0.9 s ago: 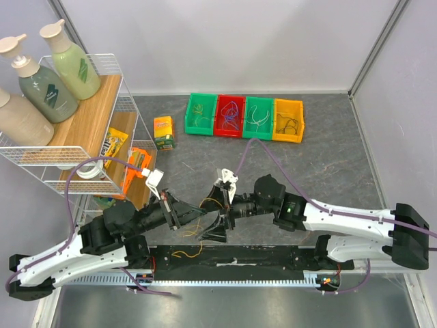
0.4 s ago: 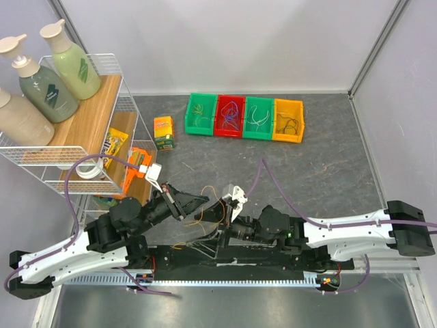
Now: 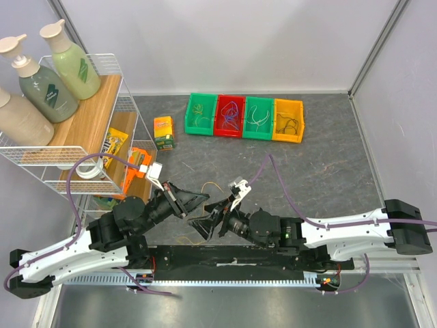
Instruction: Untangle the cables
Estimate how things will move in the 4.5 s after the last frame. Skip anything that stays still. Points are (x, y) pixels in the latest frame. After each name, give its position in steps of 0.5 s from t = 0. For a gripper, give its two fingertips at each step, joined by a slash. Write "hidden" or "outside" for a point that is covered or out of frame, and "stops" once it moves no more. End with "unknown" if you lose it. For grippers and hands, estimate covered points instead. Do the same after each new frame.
yellow cable: (203, 215) (203, 213) (202, 208) (213, 176) (212, 138) (197, 102) (199, 109) (202, 116) (204, 113) (205, 113)
robot's left gripper: (208, 194)/(208, 194) (206, 191)/(206, 191) (207, 191)/(207, 191) (200, 195)/(206, 194) (183, 201)/(185, 203) (185, 206)/(187, 209) stops
robot's right gripper: (189, 220)/(204, 207) (190, 213)/(209, 205) (194, 208)/(210, 204) (206, 197)/(206, 197) (210, 123)/(210, 123) (194, 85)/(194, 85) (198, 112)/(198, 112) (198, 121)/(205, 120) (198, 104)/(217, 103) (228, 132)/(250, 127)

